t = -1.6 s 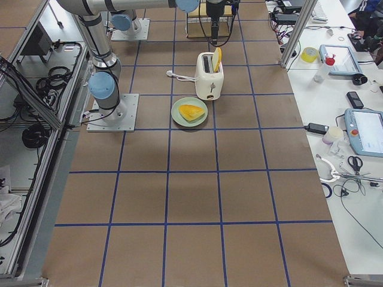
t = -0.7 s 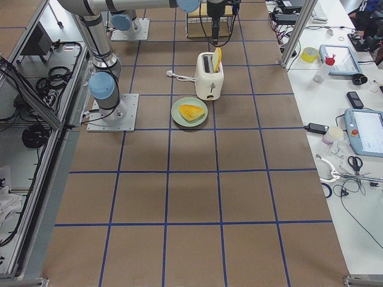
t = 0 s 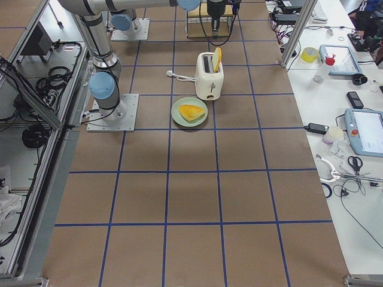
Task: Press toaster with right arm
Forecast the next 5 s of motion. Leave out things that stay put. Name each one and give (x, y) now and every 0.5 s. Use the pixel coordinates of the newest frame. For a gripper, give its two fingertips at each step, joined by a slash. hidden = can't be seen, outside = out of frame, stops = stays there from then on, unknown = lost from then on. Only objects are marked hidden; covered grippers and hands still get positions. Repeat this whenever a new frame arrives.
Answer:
robot gripper: (215, 39)/(215, 38) (222, 59)/(222, 58) (228, 78)/(228, 77) (224, 82)/(224, 81) (219, 85)/(219, 84) (215, 88)/(215, 87) (214, 88)/(214, 87) (214, 89)/(214, 88) (213, 89)/(213, 88) (213, 91)/(213, 90) (212, 93)/(212, 92)

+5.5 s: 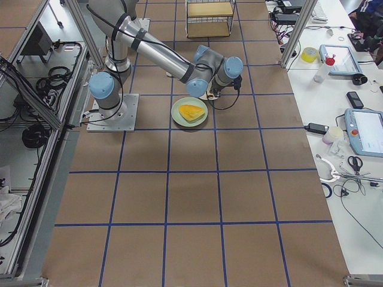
robot gripper: (211, 95)/(211, 94) (212, 89)/(212, 87) (213, 82)/(213, 81) (212, 72)/(212, 71) (209, 61)/(209, 59) (206, 49)/(206, 48) (208, 44)/(208, 43) (211, 42)/(211, 41) (212, 43)/(212, 42) stops

